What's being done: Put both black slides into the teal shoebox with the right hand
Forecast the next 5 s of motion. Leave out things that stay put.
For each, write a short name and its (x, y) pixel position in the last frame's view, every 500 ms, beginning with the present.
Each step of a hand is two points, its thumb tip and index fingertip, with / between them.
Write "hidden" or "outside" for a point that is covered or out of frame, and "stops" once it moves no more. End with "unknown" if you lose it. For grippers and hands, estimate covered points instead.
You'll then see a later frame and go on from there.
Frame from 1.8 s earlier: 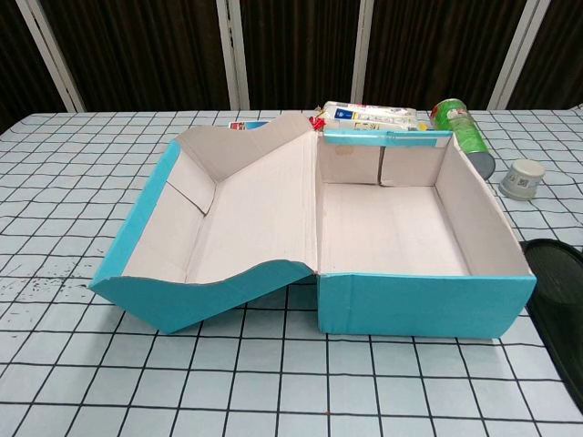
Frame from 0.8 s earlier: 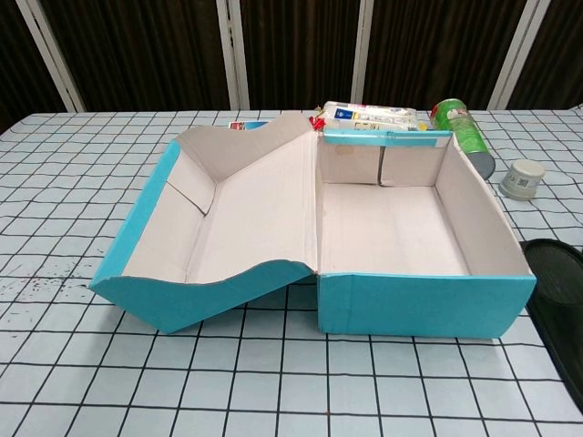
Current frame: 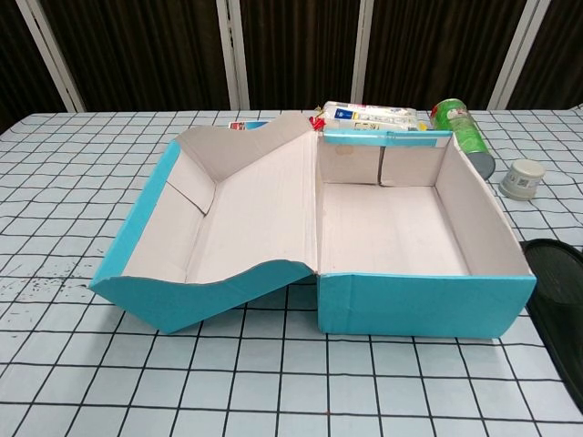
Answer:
black slide sandal: (572, 323) (572, 323) (572, 322) (571, 320) (572, 316) (571, 292) (566, 223) (560, 132) (478, 150) (456, 168) (434, 180)
right robot hand: outside outside outside outside outside outside outside outside (491, 161)/(479, 105) (458, 166)/(457, 126) (436, 166)/(439, 140)

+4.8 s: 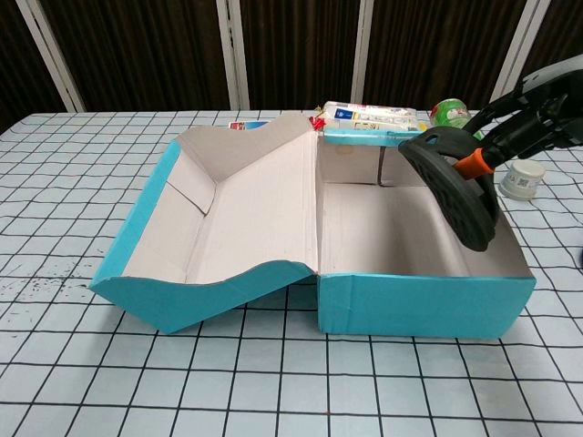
black slide sandal: (452, 182) (408, 178) (383, 176) (378, 174) (377, 186) (379, 197) (380, 208) (379, 215) (379, 221) (379, 225) (381, 226)
right robot hand: (449, 173)/(453, 142) (415, 155)/(419, 137) (390, 157)/(394, 138) (380, 158)/(389, 139) (376, 172)/(389, 151) (375, 188)/(392, 160) (380, 212)/(396, 180) (384, 229)/(396, 186) (383, 248)/(393, 197) (385, 261)/(392, 206) (392, 272)/(394, 211)

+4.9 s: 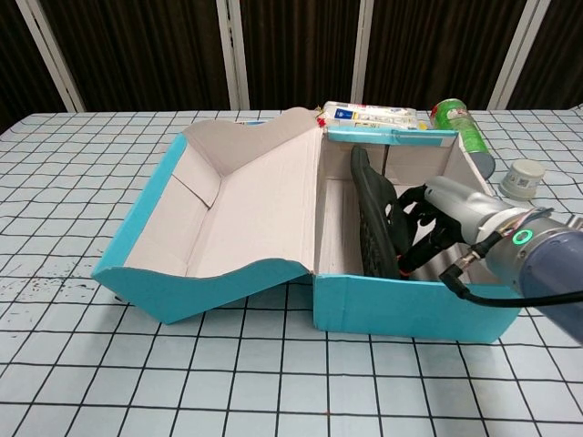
teal shoebox: (314, 229) (309, 234) (306, 236) stops
black slide sandal: (381, 225) (378, 228) (368, 229) (362, 229) (358, 229) (358, 232) (354, 235) stops
right robot hand: (393, 270)/(394, 209) (388, 277)/(389, 216) (378, 273)/(381, 210) (374, 275)/(377, 206) (373, 274)/(375, 202) (382, 267)/(380, 188) (431, 211)/(422, 126) outside outside outside outside

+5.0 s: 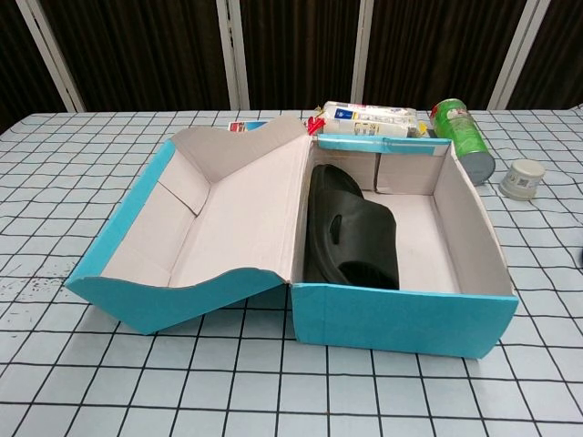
black slide sandal: (581, 259) (581, 259) (581, 259) (579, 256) (579, 237) hidden (567, 117) (498, 95) (436, 119) (418, 139) (417, 168)
right robot hand: outside outside outside outside outside outside outside (516, 67)/(501, 16) (466, 97)/(451, 35) (446, 120)/(435, 57) (443, 151)/(430, 89)

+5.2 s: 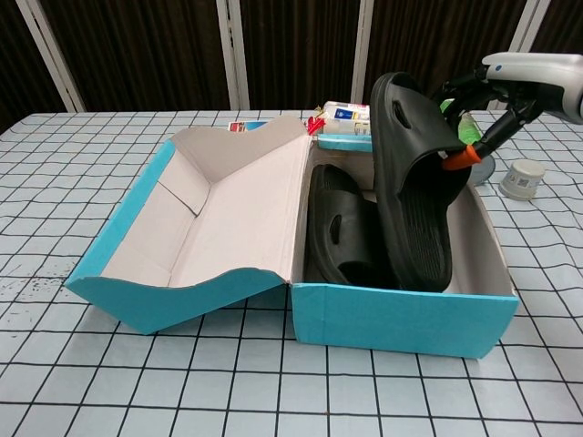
teal shoebox: (302, 239) (303, 240) (306, 241) (310, 241) (312, 245) (312, 248) (309, 252) (304, 255) (307, 255) (306, 257) (303, 258)
black slide sandal: (351, 237) (350, 239) (351, 239) (354, 239) (356, 243) (356, 245) (352, 249) (349, 253) stops
black slide sandal: (417, 180) (426, 206) (423, 222) (425, 231) (429, 239) (432, 242) (428, 246) stops
right robot hand: (443, 165)/(428, 103) (453, 194)/(435, 136) (449, 215)/(429, 158) (452, 236)/(428, 174) (456, 249)/(428, 182) (454, 256)/(425, 186) (454, 258)/(422, 185) (454, 254)/(412, 176) (462, 250)/(414, 173) (464, 246)/(409, 168) (461, 240)/(405, 167)

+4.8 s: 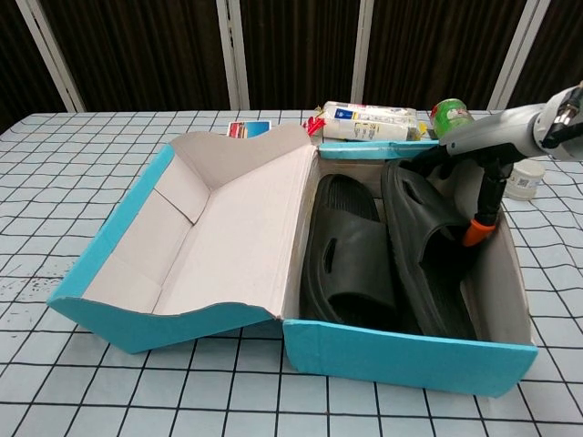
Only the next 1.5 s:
right robot hand: (464, 244)/(405, 167) (457, 233)/(404, 167) (468, 204)/(413, 144) (487, 147)/(443, 95)

